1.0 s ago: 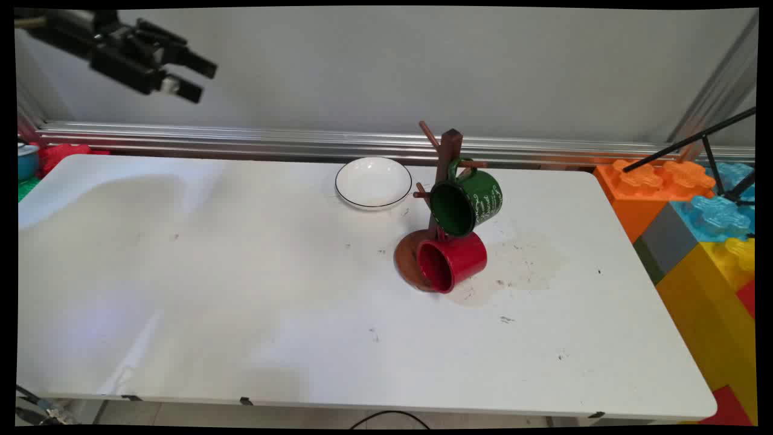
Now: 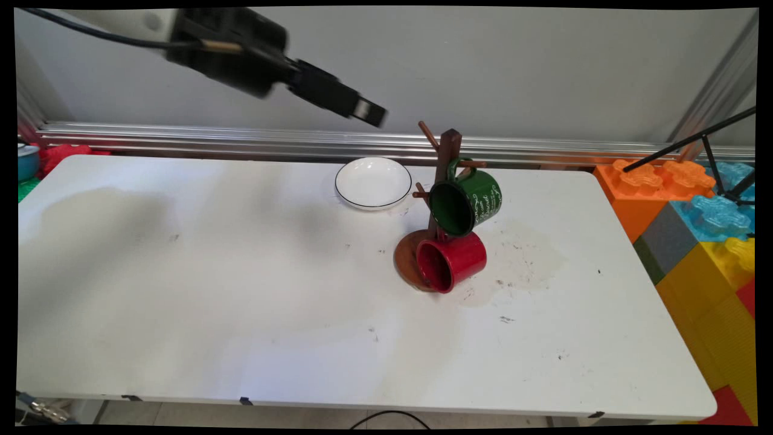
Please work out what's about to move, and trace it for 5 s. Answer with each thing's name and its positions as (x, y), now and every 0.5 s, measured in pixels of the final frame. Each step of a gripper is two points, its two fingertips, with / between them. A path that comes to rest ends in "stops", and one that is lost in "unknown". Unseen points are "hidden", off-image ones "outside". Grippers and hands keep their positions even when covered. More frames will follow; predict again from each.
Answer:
green mug with white writing: (466, 201) (466, 201) (466, 201) (466, 201) (466, 201) (466, 201) (466, 201) (478, 201) (489, 204) (491, 206) (493, 200)
robot gripper: (382, 118)/(382, 115) (435, 153)/(427, 148) (469, 188)/(450, 180) (486, 210)/(461, 197) (495, 222)/(467, 205) (504, 227)/(473, 208) (512, 227)/(479, 209) (510, 223)/(490, 212) (508, 222)/(499, 216) (511, 222)/(503, 216) (517, 213)/(508, 208)

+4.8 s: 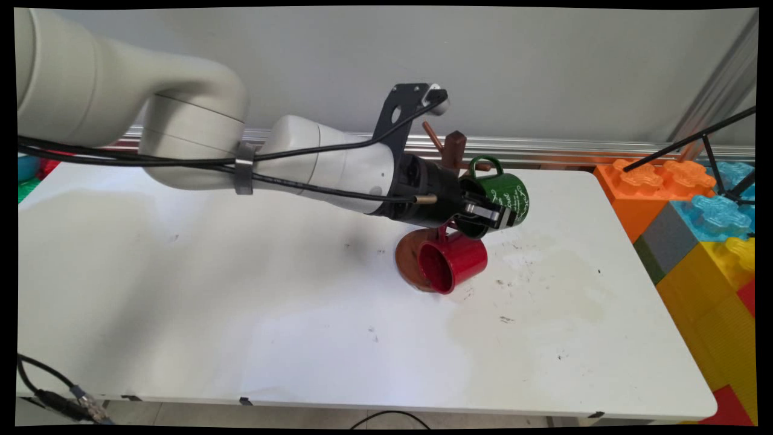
green mug with white writing: (492, 202) (495, 196) (467, 193) (437, 190) (398, 186) (334, 179) (316, 186) (321, 202) (327, 217) (332, 222) (337, 226)
robot gripper: (515, 216)/(506, 211) (520, 208)/(512, 204) (484, 209)/(478, 203) (444, 210)/(441, 203) (397, 209)/(396, 201) (327, 201)/(328, 194) (306, 206)/(309, 200) (310, 218)/(313, 212) (315, 230)/(318, 224) (323, 238)/(326, 232) (331, 245)/(333, 238)

